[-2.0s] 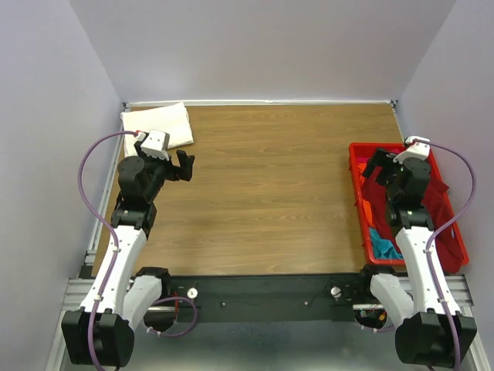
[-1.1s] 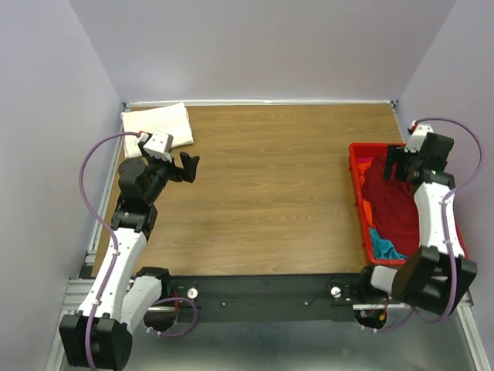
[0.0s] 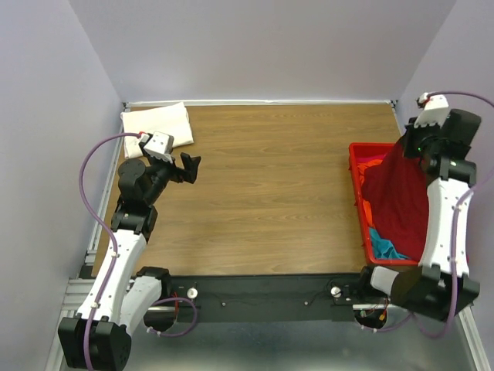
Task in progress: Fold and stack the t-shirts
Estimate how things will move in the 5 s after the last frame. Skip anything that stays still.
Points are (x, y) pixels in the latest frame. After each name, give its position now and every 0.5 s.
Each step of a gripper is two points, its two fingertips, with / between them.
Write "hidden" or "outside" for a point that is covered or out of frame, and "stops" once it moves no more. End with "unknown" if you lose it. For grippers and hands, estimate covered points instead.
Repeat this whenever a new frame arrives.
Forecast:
dark red t-shirt: (409, 204) (377, 108) (314, 176) (299, 219) (299, 226) (299, 226) (299, 226) (296, 204) (270, 59) (249, 206) (249, 206)
robot's left gripper: (174, 147)/(199, 156) (174, 145)/(199, 155) (159, 144)/(188, 153) (170, 144)/(197, 155) (232, 174)/(247, 186) (259, 173)/(275, 181) (268, 162)/(281, 170) (275, 158)/(275, 158) (246, 56)/(246, 56) (230, 217)/(243, 227) (228, 188)/(247, 195)
robot's right gripper: (400, 139)/(400, 139) (420, 40)/(420, 40) (360, 67)/(360, 67) (297, 184)/(306, 173) (305, 191)/(318, 178) (309, 195)/(322, 185) (312, 192)/(319, 187) (314, 171)/(314, 171) (325, 71)/(325, 71) (320, 219)/(326, 203) (303, 196)/(310, 186)

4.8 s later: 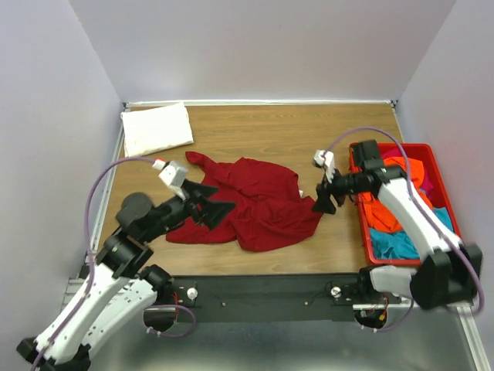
dark red t-shirt: (249, 206) (249, 206) (249, 206) (249, 206) (245, 188) (242, 178) stops
robot's left gripper: (219, 188)/(235, 201) (215, 165)/(233, 168) (215, 169)/(231, 169) (228, 175)/(228, 175) (246, 130)/(246, 130) (262, 110)/(273, 108) (201, 111)/(225, 117) (195, 164)/(213, 169) (174, 159)/(195, 164) stops
robot's right gripper: (312, 209)/(318, 194) (296, 177)/(305, 169) (293, 174)/(303, 168) (290, 172)/(300, 166) (295, 172)/(295, 172) (311, 165)/(322, 160) (300, 185)/(305, 175) (284, 193)/(283, 180) (261, 183)/(263, 175) (268, 176)/(268, 176) (264, 178)/(270, 171)

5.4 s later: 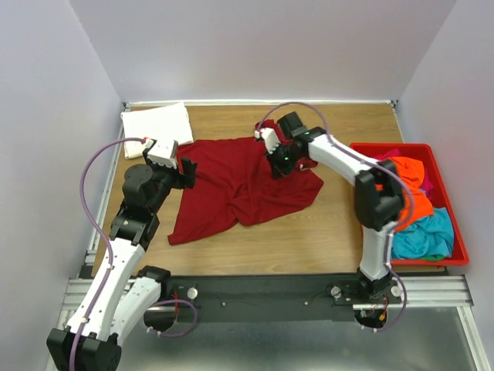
dark red t-shirt: (242, 179) (251, 185) (263, 194) (267, 197) (267, 197) (268, 196) (269, 195) (268, 195) (264, 198) (261, 200) (259, 201)
robot's left gripper: (174, 156)/(196, 162) (179, 156)/(200, 163) (187, 160)/(206, 166) (183, 164)/(202, 168) (182, 164)/(201, 168) (183, 165)/(203, 169) (209, 184)/(221, 184) (223, 191)/(230, 190) (199, 204)/(206, 200) (175, 186)/(183, 181) (158, 162)/(167, 159)
robot's right gripper: (274, 179)/(274, 179) (346, 238)/(347, 234) (326, 207)/(336, 192) (291, 145)/(298, 136) (285, 142)/(291, 134) (291, 138)/(291, 138) (309, 143)/(316, 138) (304, 159)/(311, 155) (307, 160)/(314, 156) (310, 168)/(318, 163) (306, 157)/(316, 149)

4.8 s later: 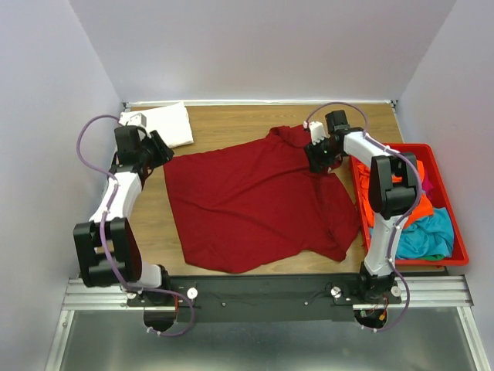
robot's left gripper: (162, 156)/(172, 152) (158, 168)/(166, 165) (161, 164)/(167, 161) (164, 162)/(164, 162) (163, 167)/(163, 167) (165, 167)/(165, 167) (165, 164)/(165, 164) stops
robot's right gripper: (311, 171)/(320, 165) (302, 153)/(312, 145) (301, 154)/(310, 147) (300, 156)/(309, 148) (302, 150)/(307, 140) (297, 147)/(298, 141) (299, 139)/(299, 139) (300, 133)/(300, 133) (275, 162)/(275, 162) (270, 167)/(272, 163) (271, 168)/(274, 162)

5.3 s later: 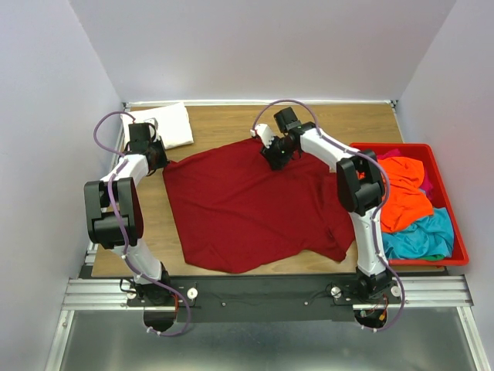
dark red t-shirt: (258, 202) (258, 202) (258, 202) (258, 202) (258, 202) (258, 202) (258, 202) (258, 199) (243, 144) (240, 99) (250, 145)
robot's left gripper: (166, 162)/(166, 162) (166, 162)/(166, 162) (166, 162)/(166, 162) (166, 162)/(166, 162) (167, 162)/(167, 162) (167, 162)/(167, 162) (167, 162)/(167, 162) (167, 161)/(167, 161) (139, 87)/(139, 87) (68, 63)/(68, 63) (92, 86)/(92, 86)
robot's right gripper: (271, 170)/(275, 163) (272, 169)/(274, 166) (272, 164)/(275, 159) (270, 170)/(273, 164) (271, 170)/(275, 163) (273, 168)/(276, 163) (275, 165)/(275, 164) (279, 149)/(279, 149) (302, 63)/(302, 63) outside outside

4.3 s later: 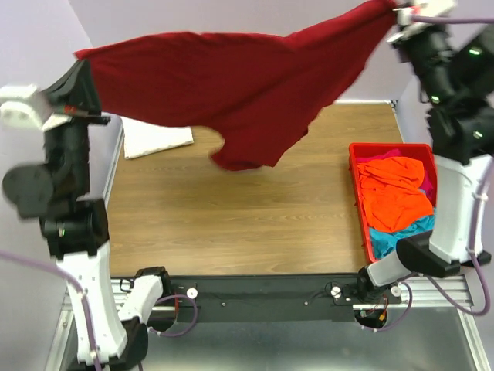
dark red t-shirt: (236, 83) (247, 129) (251, 168) (235, 155) (256, 88) (276, 148) (277, 196) (255, 198) (250, 186) (250, 189) (251, 191)
robot's left gripper: (82, 56)/(82, 56) (77, 71)/(77, 71) (138, 127)/(138, 127) (141, 117)/(141, 117) (96, 88)/(96, 88) (91, 104)/(91, 104) (142, 139)/(142, 139) (161, 149)/(161, 149) (156, 132)/(156, 132) (151, 136)/(151, 136) (151, 139)/(151, 139)
robot's right gripper: (394, 6)/(394, 6) outside (330, 46)/(330, 46) (306, 77)/(306, 77) outside outside (335, 70)/(335, 70) (300, 105)/(300, 105) (300, 93)/(300, 93) (304, 104)/(304, 104) (308, 118)/(308, 118)

